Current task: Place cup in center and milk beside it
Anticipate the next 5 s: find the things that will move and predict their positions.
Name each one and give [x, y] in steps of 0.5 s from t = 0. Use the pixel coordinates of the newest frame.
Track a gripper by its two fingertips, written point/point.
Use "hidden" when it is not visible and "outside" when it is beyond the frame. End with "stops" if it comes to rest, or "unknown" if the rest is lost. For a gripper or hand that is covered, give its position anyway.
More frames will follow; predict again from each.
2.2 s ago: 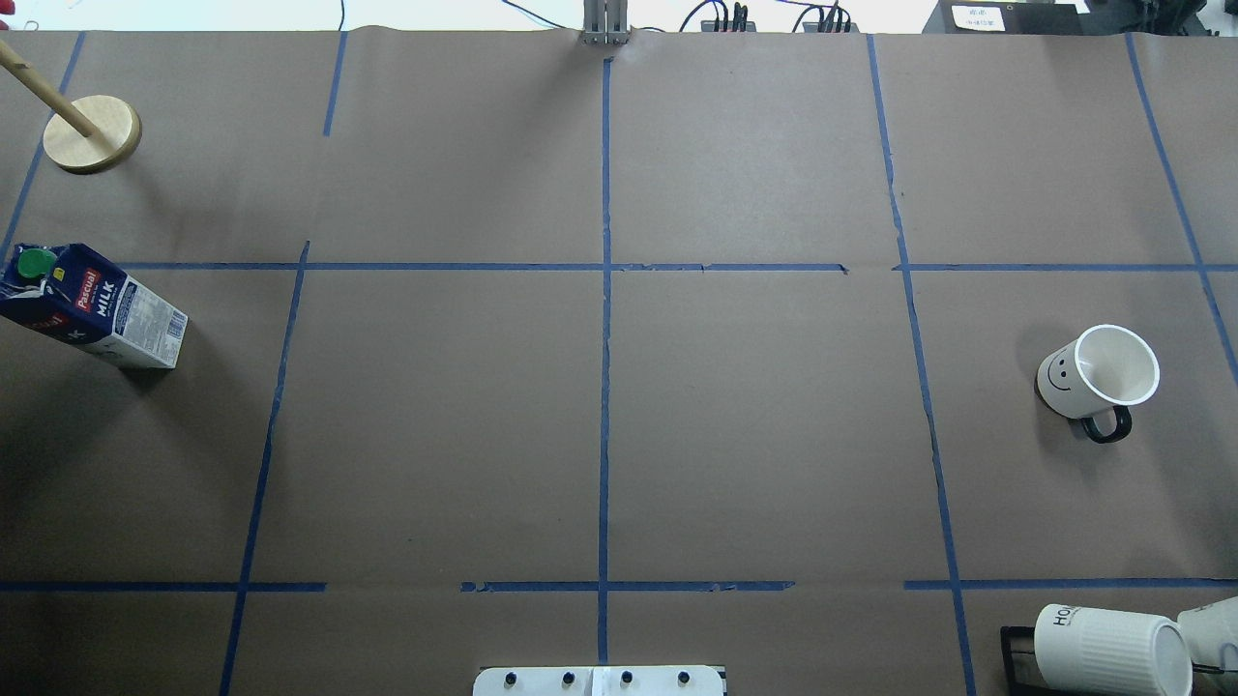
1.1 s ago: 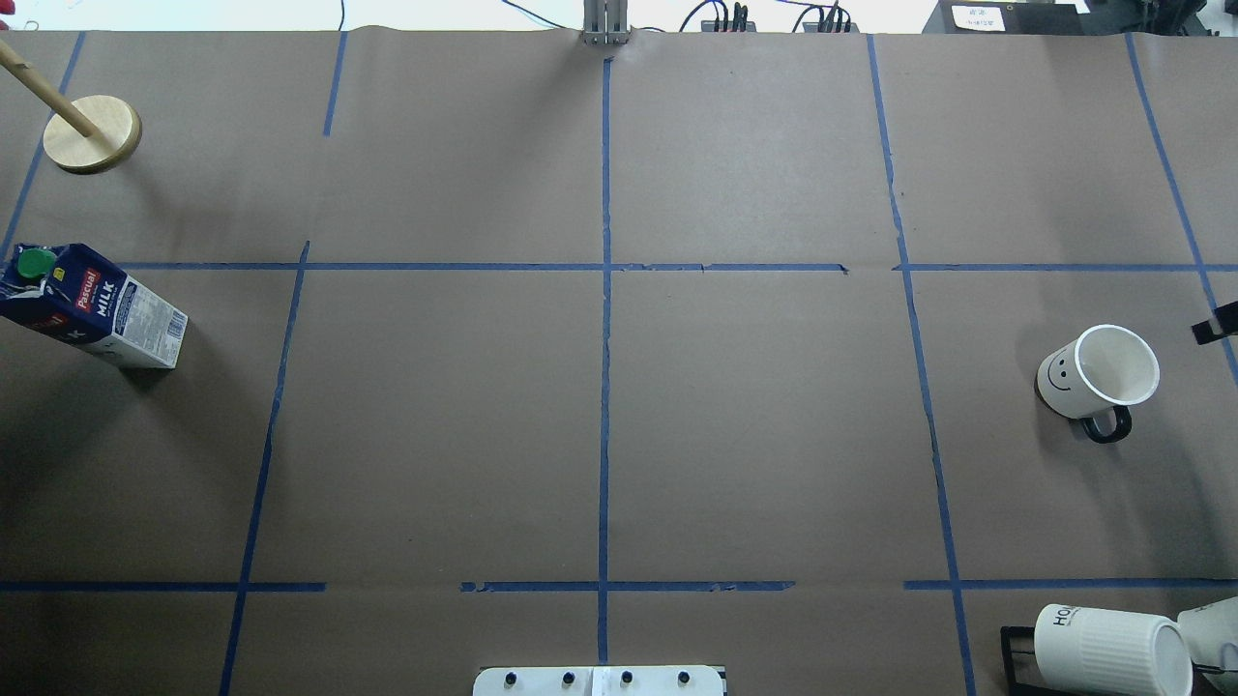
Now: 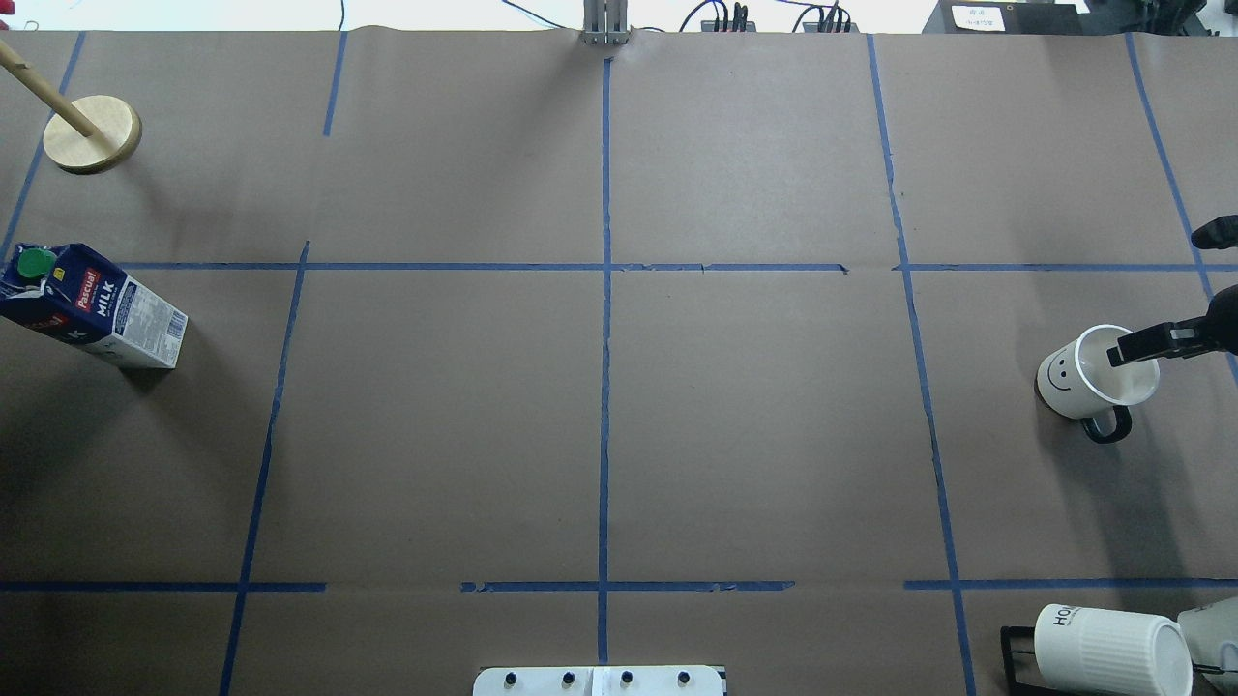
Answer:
white mug with black handle: [1097, 377] [1095, 376] [1088, 373] [985, 334] [883, 294] [763, 285] [646, 300] [632, 313] [640, 306] stops
robot's right gripper: [1113, 357]/[1179, 349] [1101, 367]/[1160, 359] [1112, 365]/[1121, 364] [1083, 341]/[1086, 340] [941, 274]/[944, 274] [767, 271]/[771, 271] [676, 302]/[679, 302] [662, 312]/[674, 312] [676, 258]/[736, 266] [812, 197]/[893, 200] [1064, 216]/[1145, 199]

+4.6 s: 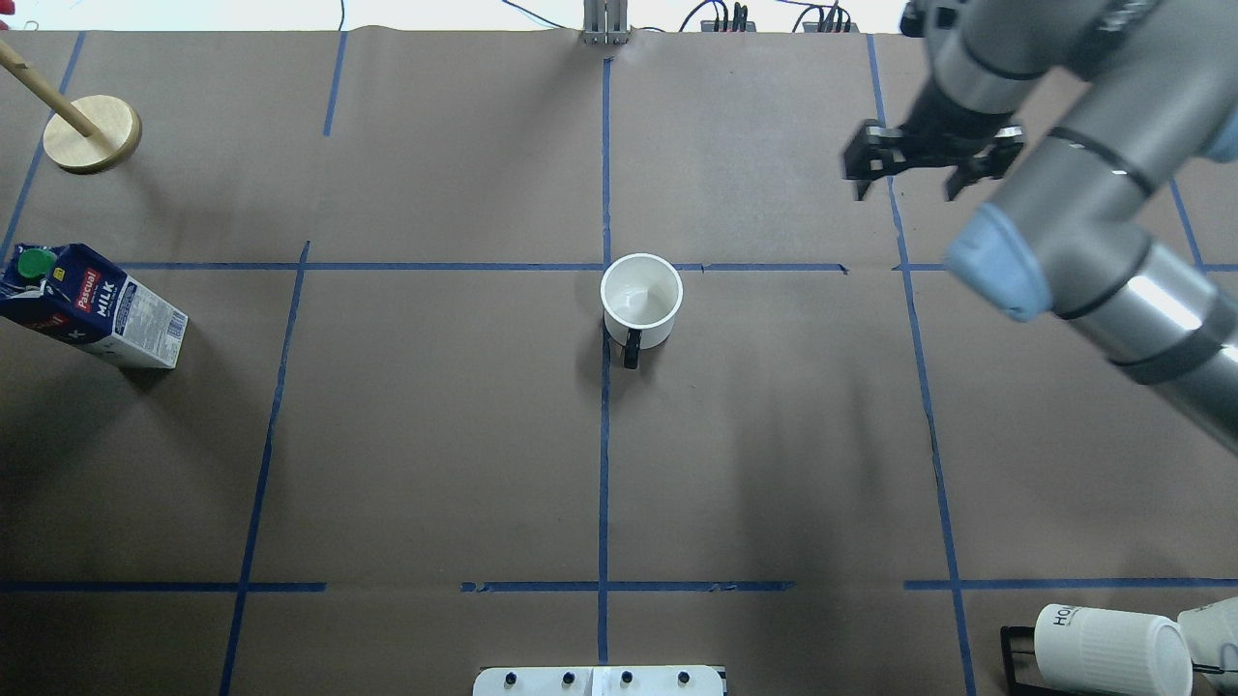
blue and white milk carton: [95, 307] [95, 307] [95, 307] [95, 307] [95, 307] [95, 307] [95, 307] [105, 298] [164, 247] [354, 266] [534, 290]
robot's left gripper: outside outside outside outside outside/[15, 241] outside/[65, 273] [6, 281]/[80, 289] [46, 283]/[83, 287] [109, 224]/[144, 228] [316, 230]/[352, 230] [504, 258]/[540, 256]
robot's right gripper: [856, 195]/[939, 195] [1120, 227]/[1200, 207] outside outside stops

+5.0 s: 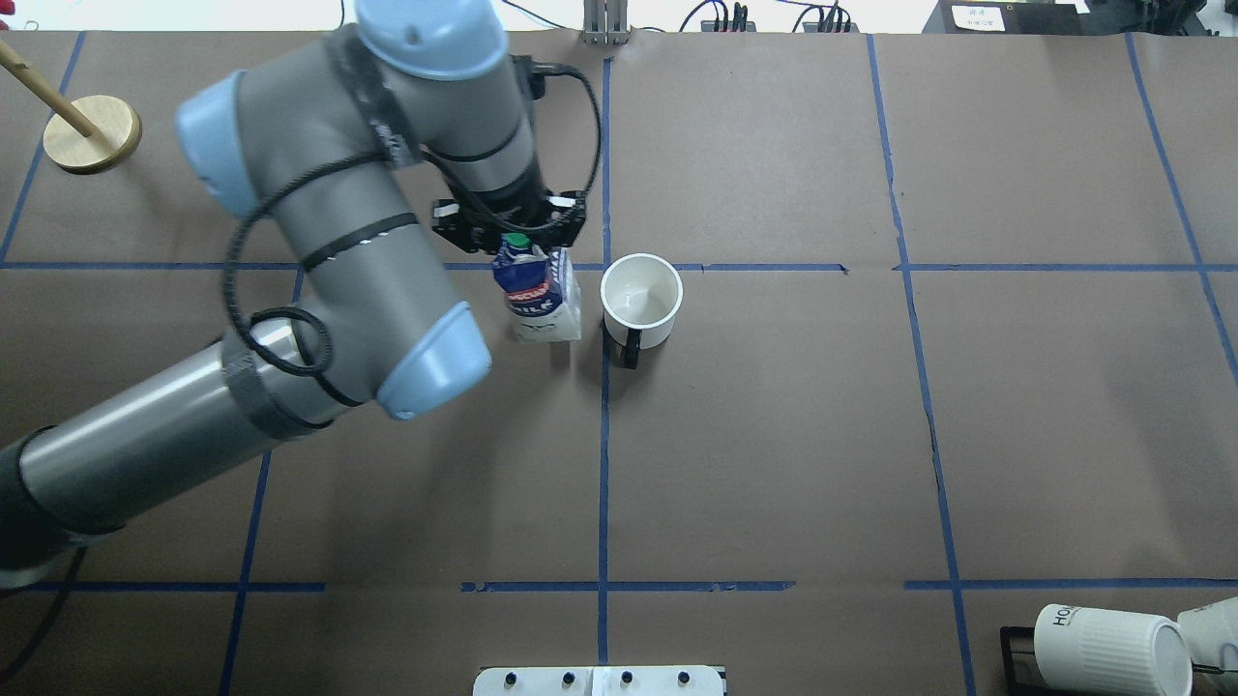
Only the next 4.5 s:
blue and white milk carton: [538, 290] [557, 295] stops
robot's left gripper: [507, 259]/[543, 257] [534, 266]/[570, 265] [527, 272]/[582, 271] [493, 250]/[580, 251] [297, 199]/[390, 216] outside/[71, 209] outside outside outside outside

